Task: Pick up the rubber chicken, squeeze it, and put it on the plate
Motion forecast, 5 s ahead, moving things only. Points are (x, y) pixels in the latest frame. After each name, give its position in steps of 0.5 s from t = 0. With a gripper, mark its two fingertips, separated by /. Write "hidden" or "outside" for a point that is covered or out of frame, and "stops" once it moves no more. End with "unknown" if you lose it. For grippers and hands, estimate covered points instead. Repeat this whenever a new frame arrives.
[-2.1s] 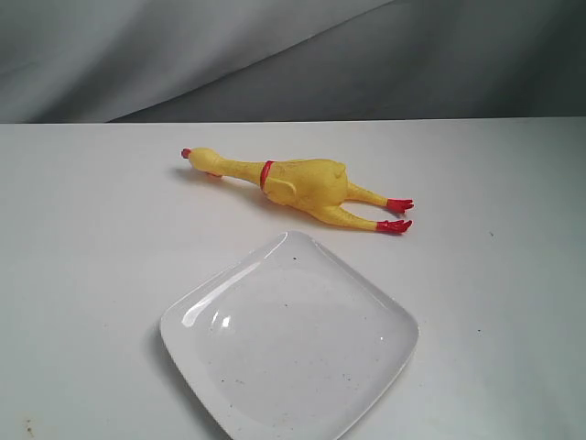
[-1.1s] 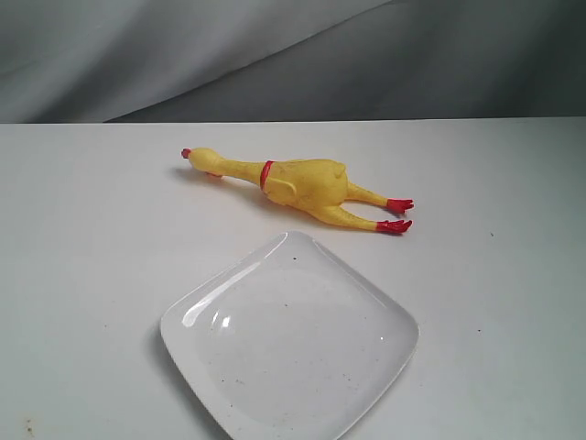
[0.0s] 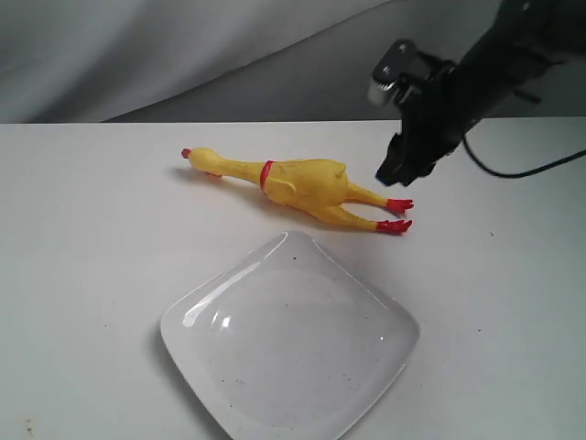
yellow rubber chicken: (299, 186) (299, 186) (299, 184) (315, 137) (346, 137) (329, 166) (315, 187) (308, 189) (303, 191) (298, 194) (295, 200)
robot's left gripper: outside outside outside outside outside outside outside outside outside (180, 165)/(203, 244) (264, 188)/(293, 260)
robot's right gripper: (385, 178)/(397, 156) (347, 235)/(359, 208) (346, 223)/(351, 215) (351, 150)/(354, 144) (365, 99)/(368, 93) (340, 99)/(342, 92) (345, 142)/(347, 136) (334, 143)/(336, 136) (328, 143)/(330, 136) (322, 143)/(323, 136) (312, 142)/(314, 137)

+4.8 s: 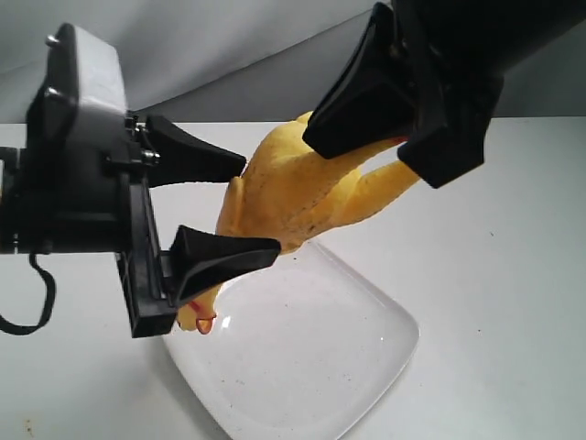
yellow rubber chicken: (295, 195) (296, 206) (298, 217) (299, 229) (297, 234) (300, 304) (285, 343) (281, 349) stops
robot's left gripper: (248, 174)/(278, 255) (271, 199)/(286, 236) (268, 194)/(294, 272) (266, 190)/(298, 273) (273, 225)/(284, 260) (267, 201)/(294, 277) (282, 244)/(282, 245) (179, 117)/(179, 118) outside stops
robot's right gripper: (316, 143)/(318, 136) (312, 141)/(314, 136) (312, 143)/(313, 138) (311, 142)/(312, 138) (308, 134)/(308, 134) (308, 134)/(309, 133) (361, 199)/(365, 175) (374, 206)/(379, 183) (375, 115)/(375, 115) outside outside

